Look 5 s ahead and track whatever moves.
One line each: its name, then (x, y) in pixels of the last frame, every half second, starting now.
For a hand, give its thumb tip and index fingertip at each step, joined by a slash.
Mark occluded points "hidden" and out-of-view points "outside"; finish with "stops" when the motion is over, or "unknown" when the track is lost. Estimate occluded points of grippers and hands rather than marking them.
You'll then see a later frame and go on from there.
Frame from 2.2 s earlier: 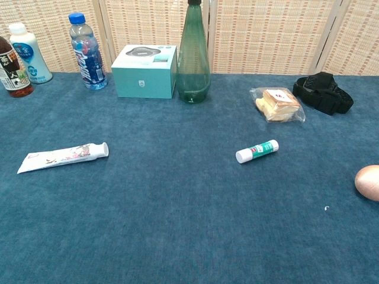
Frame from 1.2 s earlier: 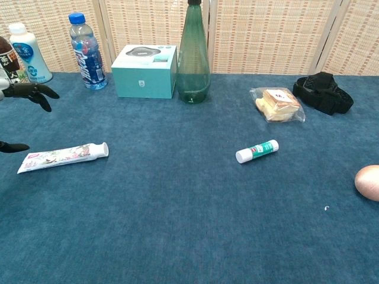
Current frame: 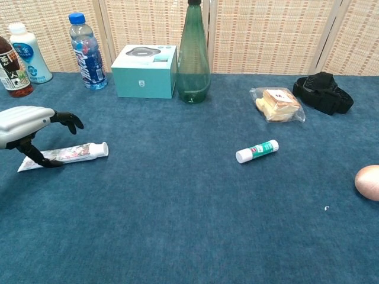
white toothpaste tube: (65, 156) (62, 151) (63, 151) (68, 145) (86, 131) (110, 112) (124, 98) (128, 97) (132, 100) stops
left robot hand: (62, 164)/(83, 127) (54, 160)/(73, 134) (59, 160)/(72, 143) (65, 152)/(74, 137) (81, 140)/(89, 120) (101, 122)/(112, 98) (115, 109)/(126, 82) (119, 109)/(131, 81) (123, 112)/(136, 83) stops
right robot hand: outside outside outside outside outside outside (249, 83)/(215, 43) (201, 83)/(171, 48) (185, 86)/(157, 56) (179, 89)/(157, 64) (174, 84)/(159, 64)

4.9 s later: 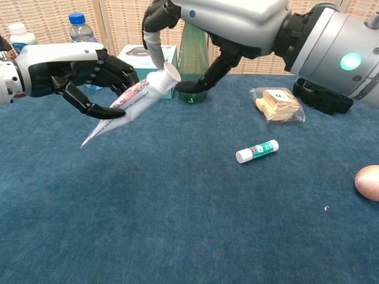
white toothpaste tube: (133, 101) (133, 97) (132, 91) (127, 82) (121, 77) (115, 74) (110, 69) (107, 63) (104, 70) (102, 98) (104, 135)
left robot hand: (125, 113)/(138, 83) (125, 110)/(136, 75) (124, 104)/(131, 67) (119, 90)/(128, 66) (113, 81)/(122, 63) (109, 76)/(117, 59) (107, 69)/(114, 55) (105, 62)/(112, 48) (102, 69)/(110, 55) (99, 99)/(107, 85) (98, 122)/(108, 114)
right robot hand: (175, 86)/(160, 67) (170, 75)/(155, 54) (168, 64)/(159, 43) (176, 67)/(167, 46) (183, 72)/(174, 54) (189, 79)/(181, 62) (191, 90)/(183, 75) (194, 96)/(186, 82) (203, 87)/(198, 73) (240, 57)/(239, 42) (288, 38)/(288, 22)

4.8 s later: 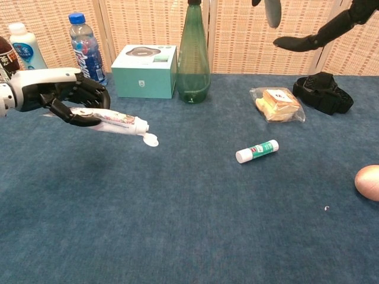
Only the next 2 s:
white toothpaste tube: (102, 121) (107, 156) (90, 168) (79, 177) (78, 180)
left robot hand: (100, 121)/(107, 108) (94, 124)/(110, 122) (42, 110)/(63, 97) (11, 101)/(35, 82) outside
right robot hand: (274, 42)/(274, 27) (309, 32)/(309, 15) outside outside outside

